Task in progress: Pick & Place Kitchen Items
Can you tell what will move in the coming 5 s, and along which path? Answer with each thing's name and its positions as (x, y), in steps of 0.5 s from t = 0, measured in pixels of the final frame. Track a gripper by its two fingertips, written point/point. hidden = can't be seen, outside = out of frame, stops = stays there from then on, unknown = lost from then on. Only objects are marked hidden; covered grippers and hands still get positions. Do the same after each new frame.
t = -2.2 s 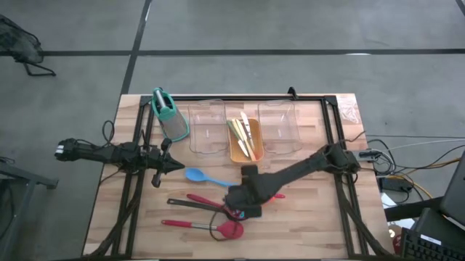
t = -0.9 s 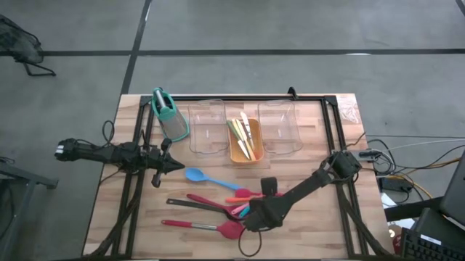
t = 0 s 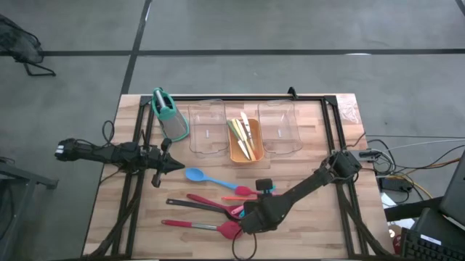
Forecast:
orange silicone spatula: (246, 198) hidden (258, 161) (275, 130) (278, 125) (278, 125) (279, 126) (279, 128) (279, 130) (277, 133) (276, 136)
robot's right gripper: (263, 200)/(263, 200) (262, 194)/(262, 194) (274, 161)/(274, 161) (287, 143)/(287, 142) (289, 137)/(289, 137) (288, 137)/(288, 137) (284, 139)/(284, 138) (290, 140)/(290, 140) (283, 139)/(286, 137) (265, 155)/(270, 147) (256, 181)/(259, 172)

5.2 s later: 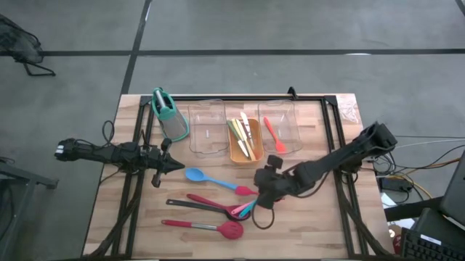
crimson silicone spatula: (256, 194) (256, 194) (256, 194) (256, 194) (256, 194) (256, 190) (256, 181) (256, 172) (266, 147) (275, 131) (279, 129)
robot's right gripper: (255, 183)/(257, 175) (255, 186)/(256, 180) (254, 191)/(255, 185) (254, 196)/(256, 187) (253, 198)/(254, 191) (253, 196)/(254, 193) (253, 196)/(253, 194) (252, 184)/(253, 182) (265, 143)/(266, 142) (277, 125)/(278, 124) (281, 125)/(282, 124)

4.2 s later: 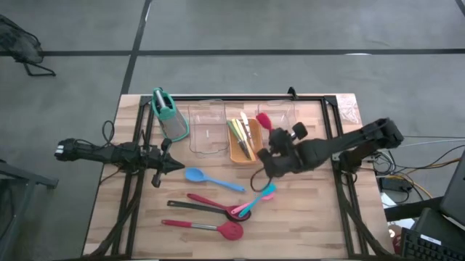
crimson silicone spatula: (272, 133) (277, 130) (281, 128) (280, 135) (279, 139) stops
robot's right gripper: (271, 131)/(273, 130) (278, 126)/(280, 125) (279, 127)/(281, 126) (277, 128)/(281, 126) (265, 135)/(270, 130) (249, 172)/(250, 164) (249, 196)/(249, 192) (251, 206)/(251, 204) stops

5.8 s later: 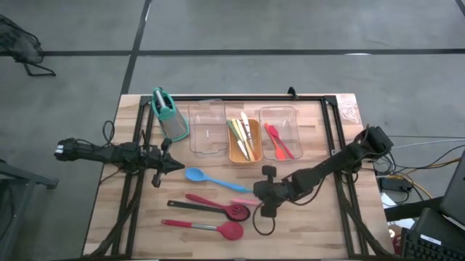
small teal spoon: (262, 191) (272, 157) (277, 133) (278, 135) (278, 141) (275, 141) stops
robot's right gripper: (254, 191)/(254, 191) (264, 152)/(265, 152) (273, 126)/(273, 126) (274, 129)/(275, 128) (272, 129)/(274, 128) (270, 130)/(276, 126) (267, 133)/(276, 126) (256, 183)/(258, 171) (266, 210)/(267, 198) (268, 213)/(270, 200) (269, 210)/(269, 203)

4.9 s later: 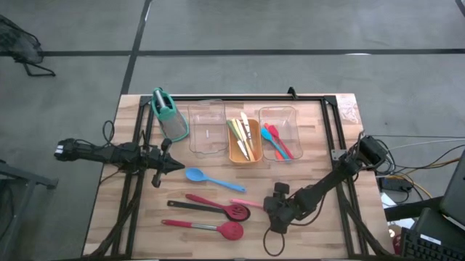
pink silicone spatula: (257, 204) (257, 204) (257, 204) (257, 204) (257, 204) (256, 204) (256, 205) (254, 205) (252, 205) (266, 190) (283, 171)
robot's right gripper: (269, 211)/(270, 202) (269, 207)/(269, 204) (265, 211)/(265, 211) (269, 215)/(270, 210) (272, 215)/(275, 203) (274, 216)/(275, 206) (273, 214)/(274, 206) (272, 212)/(272, 208) (270, 207)/(270, 206) (282, 187)/(282, 186) (290, 165)/(291, 164)

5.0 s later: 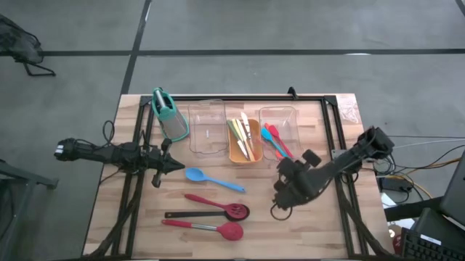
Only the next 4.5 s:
pink silicone spatula: (283, 171) (275, 138) (281, 144) stops
robot's right gripper: (290, 165)/(291, 164) (293, 148)/(295, 147) (295, 148)/(298, 145) (291, 148)/(294, 146) (260, 161)/(260, 161) (282, 156)/(282, 156) (296, 166)/(296, 166) stops

